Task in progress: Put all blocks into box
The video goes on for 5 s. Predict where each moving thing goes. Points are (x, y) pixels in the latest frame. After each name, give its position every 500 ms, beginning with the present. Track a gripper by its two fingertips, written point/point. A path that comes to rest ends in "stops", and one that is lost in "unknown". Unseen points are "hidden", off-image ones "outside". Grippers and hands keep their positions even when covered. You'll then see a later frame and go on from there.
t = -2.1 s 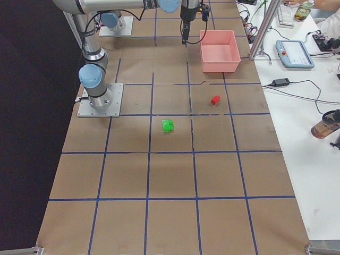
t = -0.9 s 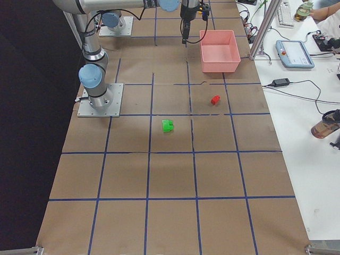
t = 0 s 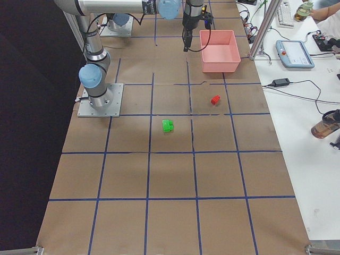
green block: (168, 125) (168, 125) (168, 125) (168, 125) (168, 125) (168, 125) (170, 125) (172, 125) (179, 119) (194, 100) (201, 87)
blue block: hidden hidden (169, 5) (171, 4) (173, 3) (176, 3) (191, 10) (205, 17) (215, 22) hidden hidden
robot's left gripper: outside outside outside/(171, 4) (171, 5)/(171, 10) (172, 7)/(171, 9) (178, 3)/(177, 5) outside/(195, 2) (209, 9)/(209, 12) (219, 28)/(219, 30) (218, 28)/(219, 35) (210, 10)/(209, 17)
robot's right gripper: (186, 43)/(186, 54) (184, 67)/(187, 81) (176, 91)/(179, 106) (171, 108)/(174, 121) (170, 115)/(172, 128) (169, 119)/(170, 132) (168, 121)/(169, 133) (168, 123)/(169, 132) (178, 120)/(179, 129) (193, 99)/(195, 108) (206, 72)/(207, 81)

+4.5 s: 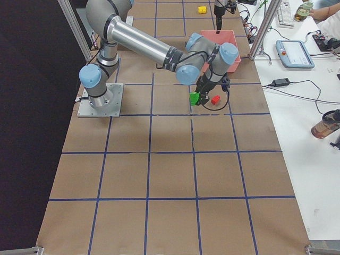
green block: (195, 99) (202, 86) (209, 73) (215, 61) (217, 61) (217, 63) hidden hidden hidden hidden hidden
yellow block: (202, 10) (202, 10) (202, 10) (202, 10) (202, 10) (202, 10) (202, 9) (201, 9) (204, 5) (208, 12) (212, 25)
robot's left gripper: (218, 28)/(219, 34) (210, 9)/(209, 16) (202, 1)/(202, 7) (202, 5)/(203, 11) (202, 8)/(203, 13) (202, 9)/(203, 14) (201, 12)/(201, 15) (201, 11)/(201, 14) (203, 6)/(203, 10) (209, 10)/(209, 15) (213, 24)/(215, 28)
robot's right gripper: (194, 97)/(196, 107) (207, 71)/(208, 79) (216, 50)/(216, 57) (219, 49)/(218, 56) (219, 42)/(218, 51) (222, 46)/(224, 57) (224, 66)/(232, 77) (225, 85)/(235, 95) (219, 93)/(227, 103) (215, 95)/(222, 103) (217, 98)/(221, 102)

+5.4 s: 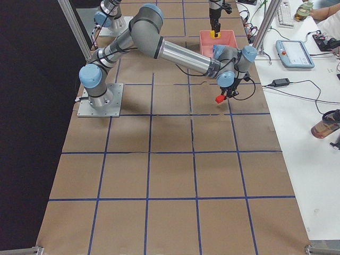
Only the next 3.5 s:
red block: (220, 99) (229, 87) (224, 68) (220, 48) (212, 50) (206, 54) stops
yellow block: (215, 35) hidden hidden (205, 47) stops
robot's left gripper: (214, 32)/(217, 36) (209, 27)/(212, 34) (197, 10)/(199, 16) outside outside outside stops
robot's right gripper: (221, 97)/(224, 101) (231, 87)/(234, 91) (232, 67)/(233, 71) (225, 47)/(225, 51) (221, 43)/(220, 50) (218, 40)/(218, 50) (205, 39)/(206, 48) (184, 38)/(184, 47)

